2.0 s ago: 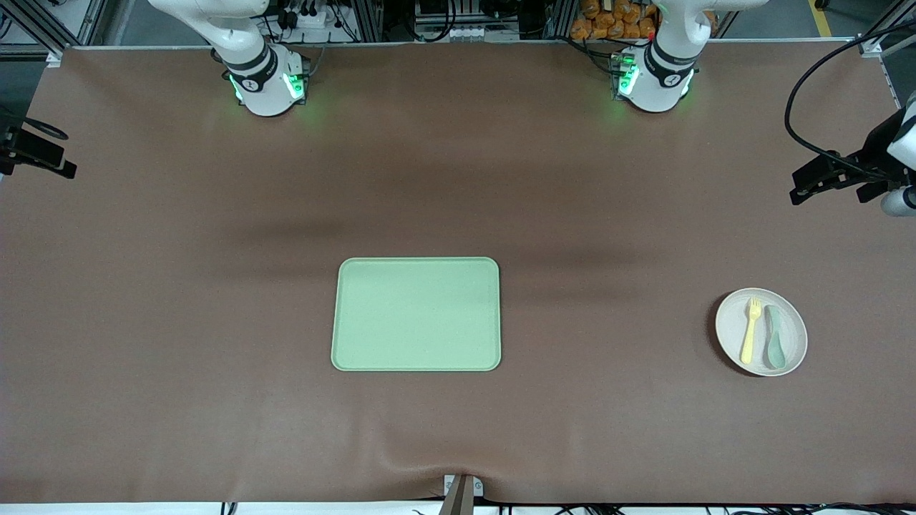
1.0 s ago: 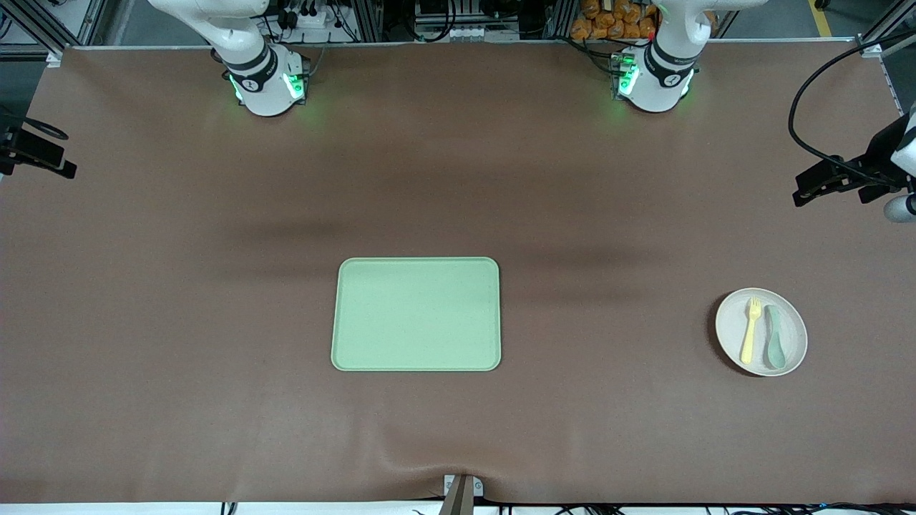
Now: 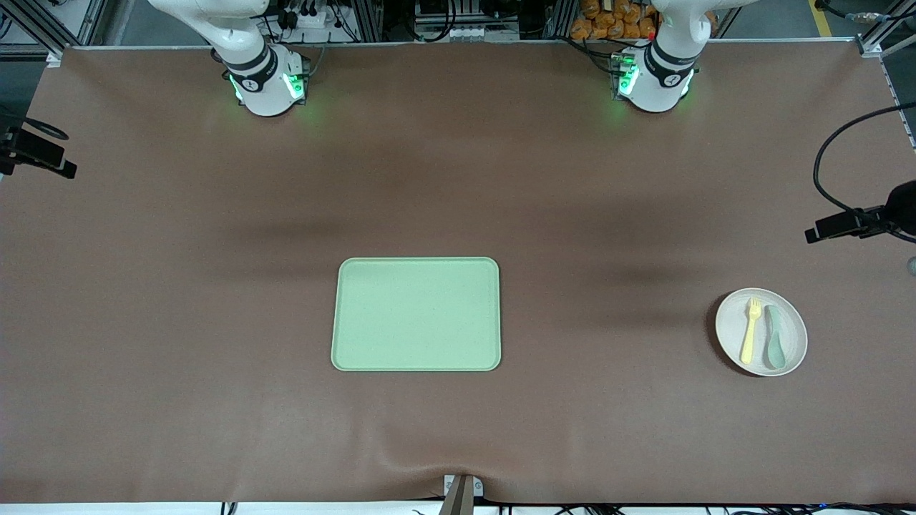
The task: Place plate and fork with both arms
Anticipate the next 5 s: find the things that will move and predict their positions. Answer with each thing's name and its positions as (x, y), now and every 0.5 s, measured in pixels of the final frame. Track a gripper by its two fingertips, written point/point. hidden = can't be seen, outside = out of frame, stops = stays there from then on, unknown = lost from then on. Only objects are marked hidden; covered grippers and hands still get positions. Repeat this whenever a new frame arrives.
robot's left gripper: (810, 238)/(858, 233) (817, 282)/(856, 281) (811, 323)/(850, 327) (808, 337)/(846, 344) (800, 334)/(829, 339) (794, 335)/(815, 339) (796, 335)/(809, 337) (798, 335)/(807, 337) (800, 333)/(806, 335) (804, 336)/(806, 336) (797, 335)/(798, 336)

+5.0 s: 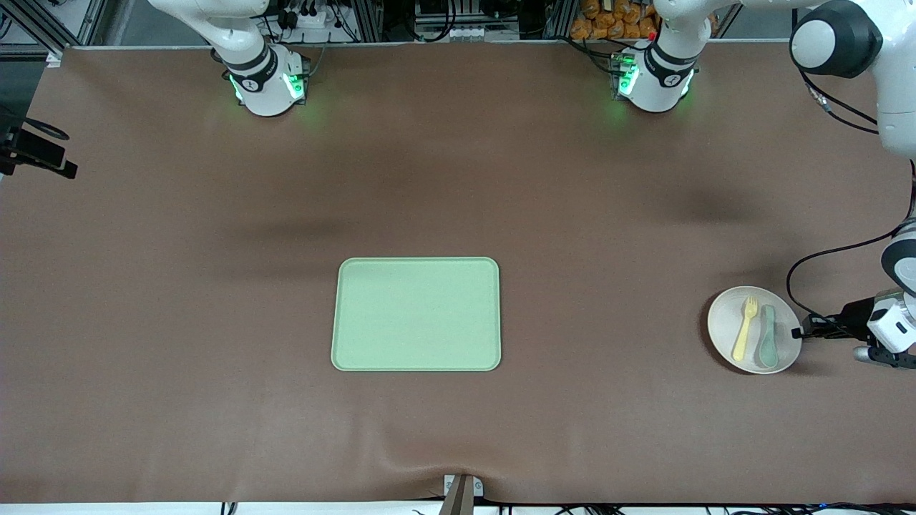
round beige plate: (754, 330) (735, 338) (698, 342) (627, 338) (557, 335) (497, 333) (450, 329) (420, 318) stops
yellow fork: (744, 329) (725, 337) (690, 341) (621, 338) (552, 335) (493, 333) (446, 329) (418, 318) stops
pale green spoon: (767, 338) (748, 345) (713, 349) (644, 345) (575, 341) (515, 338) (467, 333) (436, 321) stops
robot's left gripper: (796, 335)/(798, 336) (791, 337)/(792, 338) (743, 350)/(744, 350) (675, 350)/(677, 350) (601, 333)/(603, 333) (542, 332)/(544, 331) (485, 321)/(487, 321) (457, 308)/(459, 308) (456, 311)/(457, 311) (445, 316)/(465, 312) (461, 330)/(498, 320)
robot's right gripper: (14, 170)/(71, 173) (14, 170)/(72, 173) (14, 170)/(72, 173) (14, 170)/(72, 173) (14, 170)/(72, 173) (14, 170)/(72, 173) (14, 170)/(72, 173) (14, 170)/(72, 173) (15, 170)/(73, 173) (53, 189)/(110, 189) (125, 235)/(178, 230)

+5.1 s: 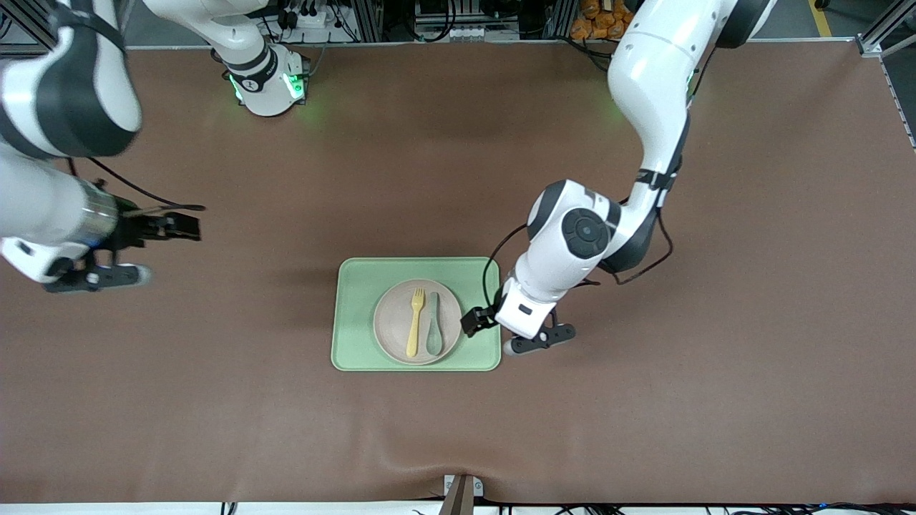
robot's left gripper: (470, 332)/(508, 323) (538, 359)/(580, 350) (607, 366)/(650, 361) (698, 338)/(745, 336) (741, 270)/(797, 265) (755, 161)/(816, 154) (781, 171)/(841, 164) (799, 174)/(860, 166) stops
robot's right gripper: (146, 242)/(197, 236) (260, 288)/(306, 279) (329, 319)/(370, 315) (371, 319)/(411, 315) (382, 313)/(420, 309) (384, 312)/(416, 312) (388, 311)/(419, 313) (397, 308)/(427, 310) (400, 308)/(426, 310) (413, 306)/(424, 307) (408, 313)/(419, 314)

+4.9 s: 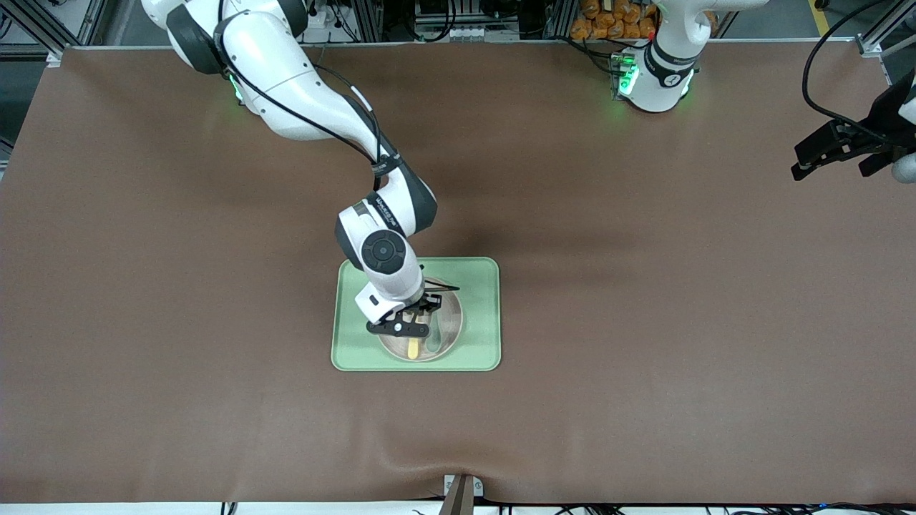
yellow fork: (415, 325) (384, 340) (372, 334) (360, 327) (355, 322) stops
robot's right gripper: (410, 311)/(421, 312) (383, 323)/(394, 324) (349, 324)/(361, 325) (348, 311)/(359, 312) (350, 308)/(361, 308) (350, 307)/(361, 308) (351, 305)/(362, 306) (344, 305)/(368, 305) (319, 312)/(358, 313) (210, 307)/(254, 303) (98, 237)/(149, 234)

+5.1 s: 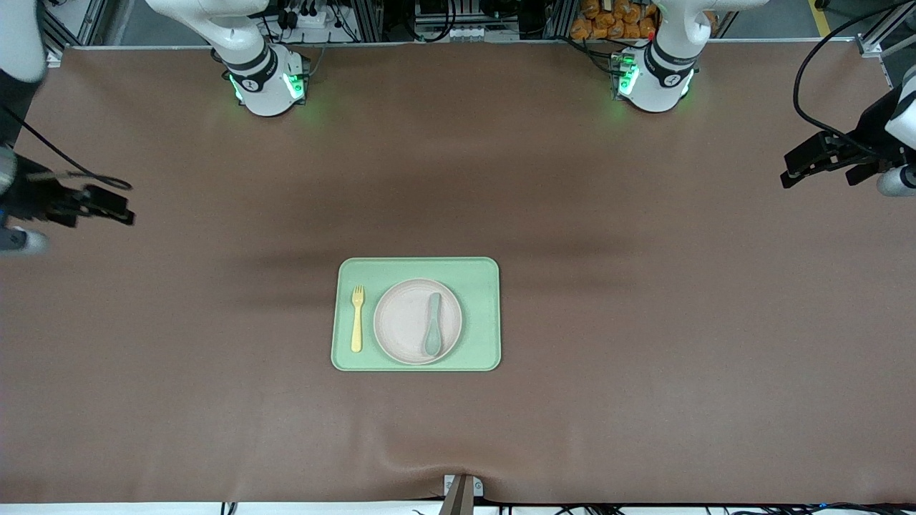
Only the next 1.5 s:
robot's right gripper: (78, 223)/(131, 221) (41, 185)/(98, 183) (26, 178)/(86, 176) (17, 167)/(79, 165)

